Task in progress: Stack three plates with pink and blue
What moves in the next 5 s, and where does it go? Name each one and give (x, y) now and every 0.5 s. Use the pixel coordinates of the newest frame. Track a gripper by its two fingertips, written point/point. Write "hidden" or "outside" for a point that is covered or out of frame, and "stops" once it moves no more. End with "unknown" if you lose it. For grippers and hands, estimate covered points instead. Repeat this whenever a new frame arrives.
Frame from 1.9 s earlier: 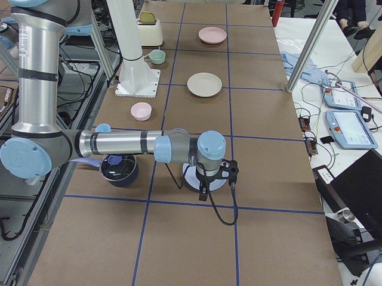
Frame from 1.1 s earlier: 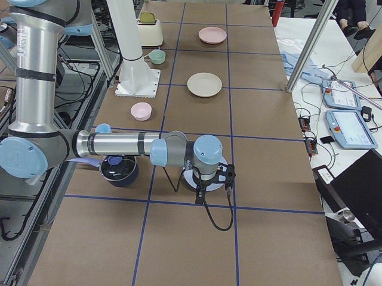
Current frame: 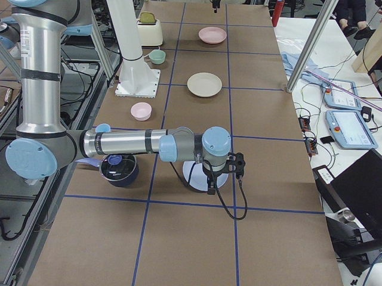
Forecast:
pink plate: (213, 35) (213, 35) (213, 35) (213, 35) (213, 35) (214, 35) (216, 35) (225, 41) (224, 54) (215, 69) (208, 80)
robot's left gripper: (218, 8)/(215, 13) (214, 17)/(213, 21) (212, 23)/(210, 27) (211, 26)/(211, 29) (211, 28)/(211, 29) (211, 28)/(211, 28) (214, 27)/(214, 27) (226, 29)/(226, 29) (220, 53)/(220, 53) (207, 68)/(207, 68) (203, 70)/(203, 70)

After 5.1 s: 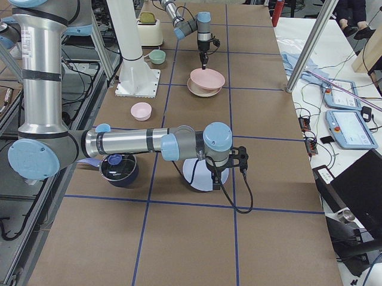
blue plate: (206, 170) (206, 170) (206, 170) (206, 170) (206, 170) (206, 170) (206, 170) (204, 169) (202, 168) (203, 157) (205, 142)
robot's left gripper: (203, 69)/(203, 69) (200, 69)/(200, 69) (199, 69)/(199, 70) (201, 67)/(202, 69) (209, 60)/(210, 63) (210, 57)/(210, 61) (210, 46)/(209, 49) (210, 42)/(210, 45) stops
robot's right gripper: (215, 164)/(216, 185) (216, 164)/(216, 185) (216, 164)/(217, 185) (216, 164)/(217, 184) (212, 164)/(212, 184) (199, 177)/(199, 196) (198, 184)/(198, 202) (201, 183)/(201, 199) (200, 185)/(200, 191) (199, 178)/(199, 180) (204, 159)/(204, 160)

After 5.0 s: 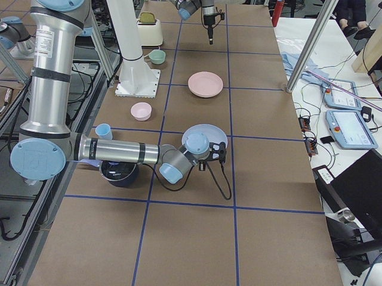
blue plate: (205, 142) (214, 108) (212, 95) (209, 85) (207, 81) stops
robot's left gripper: (211, 42)/(210, 44) (213, 37)/(213, 40) (217, 29)/(216, 34) (218, 29)/(216, 33) (218, 30)/(216, 34) (218, 31)/(217, 35) (220, 28)/(218, 33) (227, 16)/(223, 22) (230, 3)/(226, 9) outside/(221, 2) outside/(219, 2)
robot's right gripper: (204, 159)/(204, 160) (215, 125)/(215, 125) (212, 96)/(212, 97) (208, 91)/(207, 92) (204, 91)/(204, 92) (206, 87)/(204, 94) (212, 82)/(210, 95) (218, 98)/(219, 111) (221, 134)/(226, 149) (213, 162)/(219, 181) (207, 177)/(210, 196)

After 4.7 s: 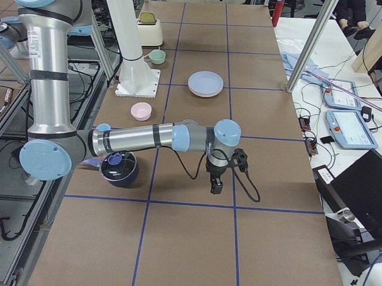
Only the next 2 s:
robot's right gripper: (209, 171)/(213, 191) (207, 178)/(209, 198) (207, 177)/(206, 197) (205, 176)/(202, 196) (203, 178)/(200, 198)

